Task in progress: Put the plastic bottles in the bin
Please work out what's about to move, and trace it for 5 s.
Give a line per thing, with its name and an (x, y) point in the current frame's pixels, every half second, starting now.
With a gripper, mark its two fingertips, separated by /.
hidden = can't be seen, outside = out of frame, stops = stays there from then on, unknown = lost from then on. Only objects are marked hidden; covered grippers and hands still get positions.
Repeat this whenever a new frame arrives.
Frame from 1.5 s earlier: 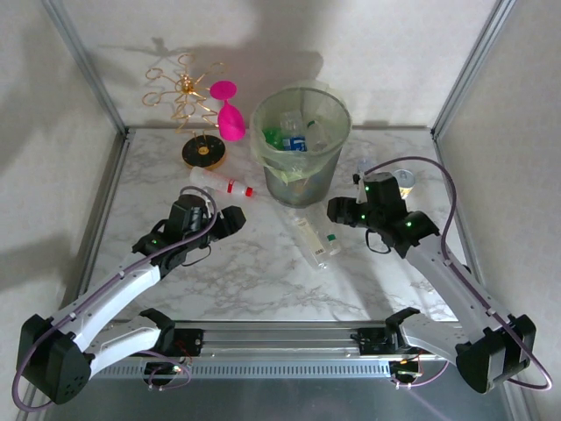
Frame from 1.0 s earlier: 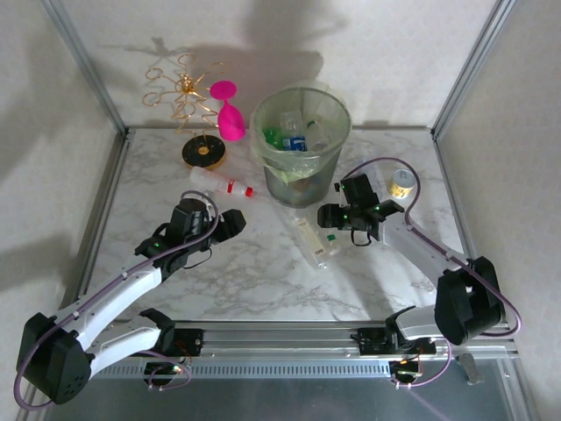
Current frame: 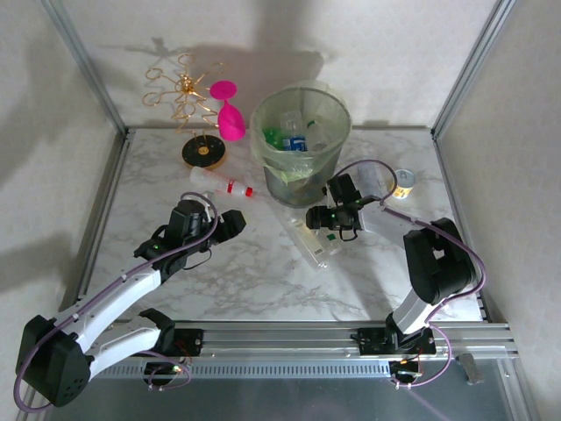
clear bottle with green label: (325, 231) (330, 230) (335, 228) (342, 217) (351, 183) (345, 122) (325, 112) (314, 123) (309, 129) (304, 134) (301, 138)
robot's left gripper: (225, 225)/(242, 217) (225, 225)/(242, 218) (225, 225)/(242, 218) (224, 219)/(241, 212) (220, 202)/(238, 195) (227, 190)/(245, 184) (224, 186)/(242, 180) stops
robot's right gripper: (311, 222)/(332, 222) (324, 221)/(341, 222) (326, 221)/(345, 223) (332, 213)/(347, 214) (342, 176)/(357, 179) (342, 114)/(359, 116) (311, 100)/(327, 100) (306, 120)/(323, 120) (303, 118)/(328, 118) (311, 104)/(327, 104) (301, 117)/(313, 117)

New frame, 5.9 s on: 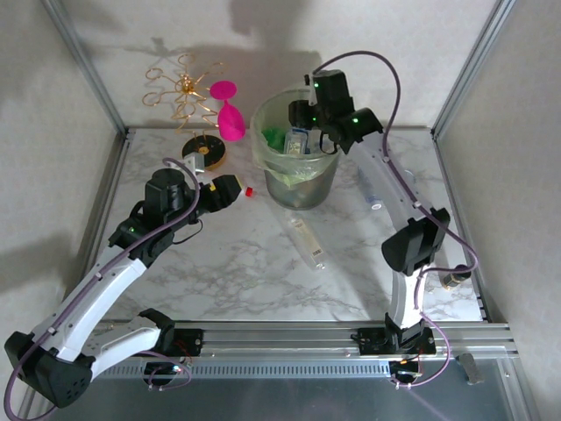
bluish bottle with white cap: (370, 182) (370, 182) (370, 182) (370, 182) (368, 183) (374, 166) (372, 125) (351, 110) (322, 120) (314, 125) (311, 129)
robot's left gripper: (219, 186)/(237, 180) (220, 201)/(236, 193) (229, 220)/(243, 209) (232, 220)/(246, 209) (237, 219)/(251, 209) (231, 203)/(245, 194) (225, 178)/(242, 171) stops
robot's right gripper: (296, 111)/(312, 110) (369, 144)/(385, 149) (363, 162)/(382, 169) (357, 172)/(377, 178) (360, 178)/(373, 182) (368, 166)/(379, 170) (370, 122)/(382, 127) (330, 78)/(342, 82) (308, 111)/(320, 114) (302, 119)/(321, 124) (311, 109)/(328, 113)

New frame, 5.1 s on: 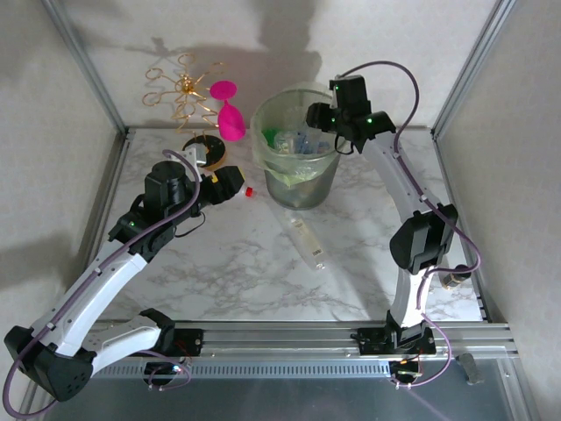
clear bottle with cream label: (306, 239) (306, 239) (306, 239) (306, 239) (306, 239) (306, 240) (305, 241) (303, 243) (287, 243) (272, 220) (293, 157)
robot's left gripper: (222, 177)/(240, 171) (214, 176)/(233, 169) (205, 201)/(223, 189) (202, 224)/(219, 210) (204, 226)/(220, 212) (205, 226)/(222, 212) (207, 226)/(223, 213) (207, 226)/(223, 213) (203, 211)/(220, 198) (192, 182)/(209, 170) (222, 176)/(240, 169)
robot's right gripper: (312, 116)/(328, 119) (314, 116)/(330, 119) (316, 164)/(338, 162) (292, 239)/(315, 230) (284, 261)/(311, 249) (293, 248)/(319, 238) (297, 246)/(314, 240) (301, 248)/(315, 242) (282, 256)/(294, 248) (261, 237)/(273, 226) (280, 171)/(294, 163)

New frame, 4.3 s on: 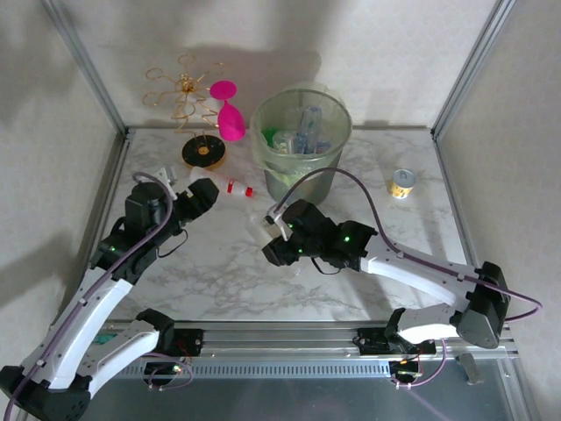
clear bottle with cream label: (275, 243) (266, 187) (333, 111) (327, 111) (315, 115) (298, 121) (293, 128) (295, 130) (294, 130) stops
robot's left gripper: (196, 195)/(213, 183) (202, 172)/(219, 163) (240, 187)/(259, 181) (239, 186)/(259, 181) (229, 181)/(249, 175) (224, 179)/(244, 172) (221, 178)/(241, 171) (217, 176)/(237, 169) (217, 176)/(237, 169) (211, 171)/(231, 159) (213, 180)/(231, 161)
robot's right gripper: (267, 250)/(279, 240) (262, 201)/(276, 191) (319, 120)/(336, 118) (320, 103)/(336, 106) (292, 120)/(307, 120) (282, 133)/(303, 128) (283, 117)/(301, 113) (291, 115)/(303, 113) (287, 120)/(298, 118) (289, 114)/(303, 111) (318, 125)/(336, 123)

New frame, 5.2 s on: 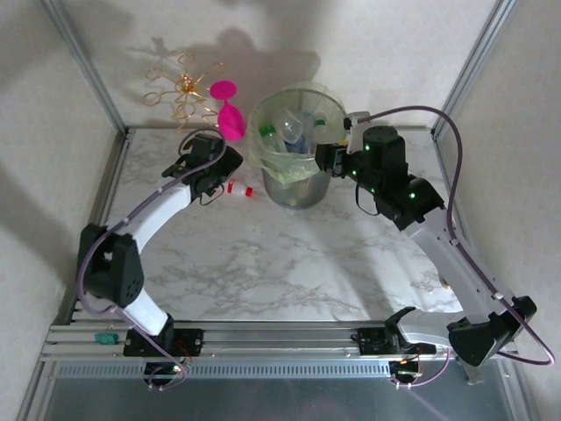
clear bottle with red cap: (220, 182) (220, 182) (219, 182) (216, 183) (212, 183) (210, 183) (212, 179) (229, 170) (246, 169) (262, 169) (300, 129)
robot's left gripper: (216, 180)/(234, 160) (202, 187)/(216, 165) (204, 189)/(214, 170) (206, 188)/(213, 174) (204, 188)/(209, 177) (191, 182)/(196, 169) (191, 166)/(199, 153) (225, 147)/(231, 139) (251, 144)/(255, 140) (262, 149)/(267, 145) (234, 142)/(250, 136)
robot's right gripper: (320, 147)/(338, 145) (344, 158)/(363, 156) (345, 158)/(364, 157) (344, 162)/(364, 160) (343, 167)/(362, 165) (326, 169)/(350, 167) (305, 163)/(326, 160) (274, 170)/(285, 165) (255, 181)/(259, 175) (256, 177)/(259, 174) (301, 137)/(306, 138)

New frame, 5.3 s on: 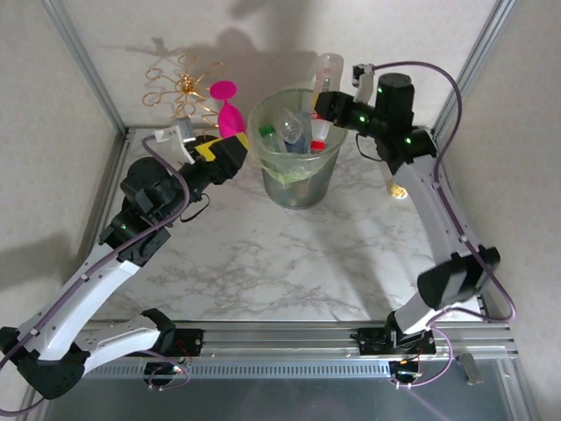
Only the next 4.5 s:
clear bottle with cream label: (290, 128) (289, 128) (287, 128) (286, 127) (280, 123) stops
clear bottle with red cap: (325, 100) (324, 112) (323, 123) (324, 133) (322, 134) (323, 134) (326, 130) stops
robot's left gripper: (224, 140)/(244, 135) (225, 147)/(247, 143) (222, 148)/(245, 143) (238, 134)/(259, 128) (258, 122)/(275, 118) (261, 105)/(268, 102) (280, 115)/(282, 114) (263, 115)/(284, 113) (176, 148)/(211, 143) (159, 199)/(192, 192)
robot's right gripper: (315, 101)/(325, 104) (315, 118)/(327, 121) (305, 124)/(326, 129) (331, 106)/(343, 108) (326, 122)/(334, 123) (336, 114)/(348, 115) (337, 129)/(349, 131) (337, 124)/(362, 127) (376, 143)/(412, 151) (379, 187)/(414, 194)

